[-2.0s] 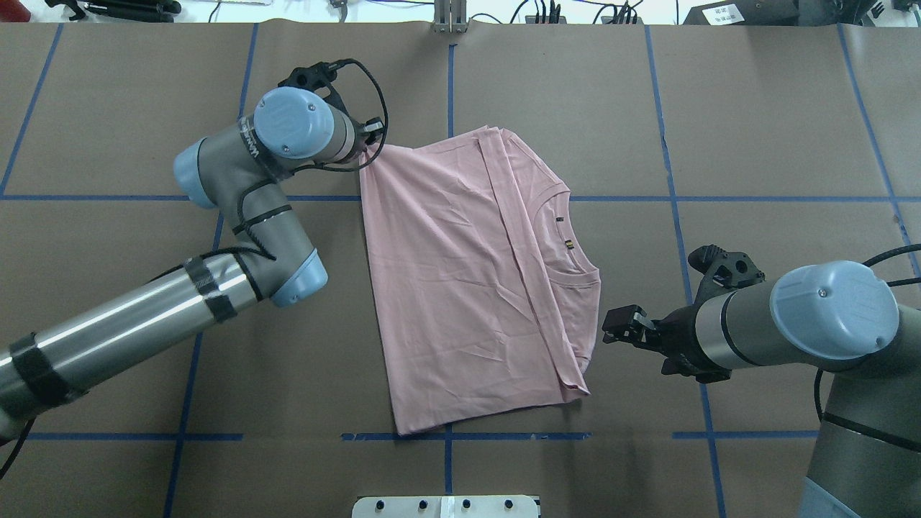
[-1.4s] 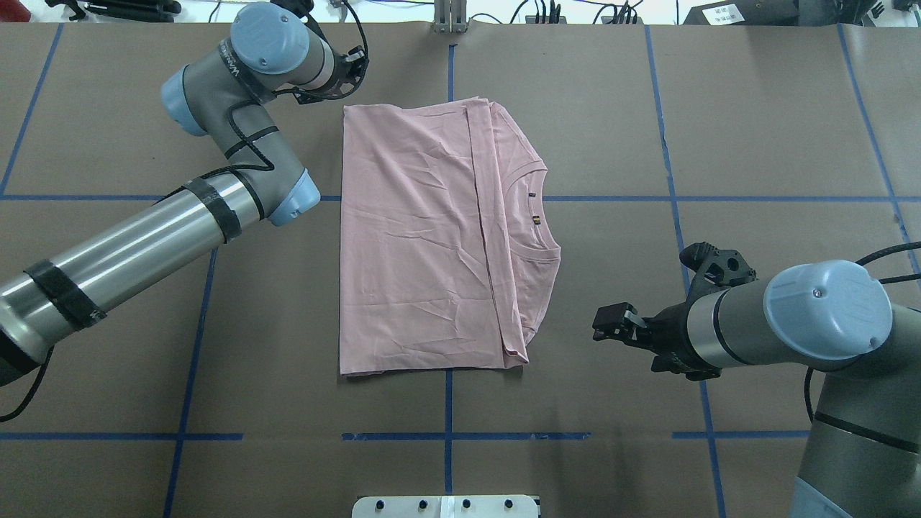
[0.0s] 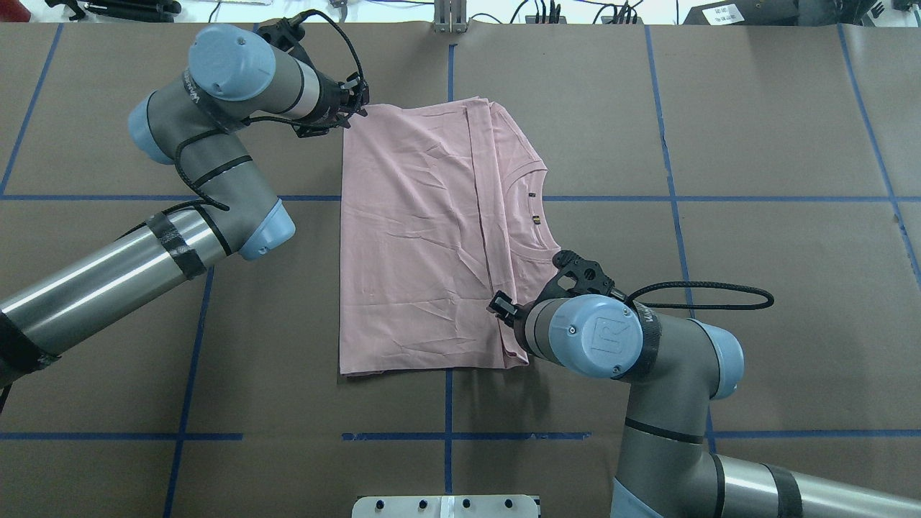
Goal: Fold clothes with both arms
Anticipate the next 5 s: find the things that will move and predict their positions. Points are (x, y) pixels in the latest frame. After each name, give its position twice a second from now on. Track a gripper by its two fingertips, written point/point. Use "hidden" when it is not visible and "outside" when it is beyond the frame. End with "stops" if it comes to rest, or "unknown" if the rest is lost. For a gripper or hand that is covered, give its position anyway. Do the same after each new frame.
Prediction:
pink t-shirt: (440, 239) (440, 239) (440, 239) (440, 239) (440, 239) (441, 248) (444, 259) stops
robot's left gripper: (349, 123)/(365, 112) (351, 125)/(367, 114) (349, 131)/(364, 120) (342, 135)/(358, 124) (341, 136)/(357, 125) (370, 176)/(385, 163) (367, 300)/(386, 285) (348, 369)/(369, 352) (334, 382)/(361, 362) (329, 388)/(357, 368) (332, 393)/(356, 376)
robot's right gripper: (501, 314)/(533, 336) (501, 324)/(544, 352) (507, 330)/(539, 351) (511, 323)/(529, 334) (514, 324)/(515, 325) (516, 329)/(517, 329) (517, 352)/(518, 353) stops

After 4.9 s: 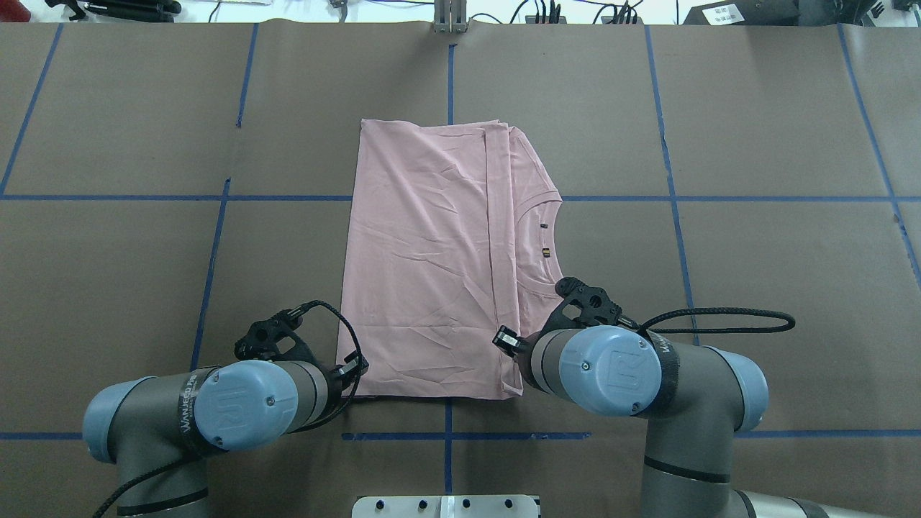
pink t-shirt: (445, 262) (445, 262) (446, 263) (450, 265) (449, 248) (448, 230) (449, 213) (450, 203) stops
robot's left gripper: (332, 391)/(356, 374) (334, 394)/(354, 379) (346, 391)/(347, 391) (352, 390)/(353, 390) (361, 277)/(362, 277) (350, 193)/(350, 192) (321, 141)/(336, 134) (267, 141)/(312, 126) (154, 129)/(204, 129) outside outside
robot's right gripper: (519, 356)/(520, 356) (519, 356)/(519, 356) (518, 355)/(518, 355) (522, 351)/(523, 351) (520, 263)/(521, 264) (496, 178)/(497, 179) (499, 126)/(506, 130) (542, 95)/(577, 113) (671, 80)/(716, 93) (854, 116)/(897, 118) outside

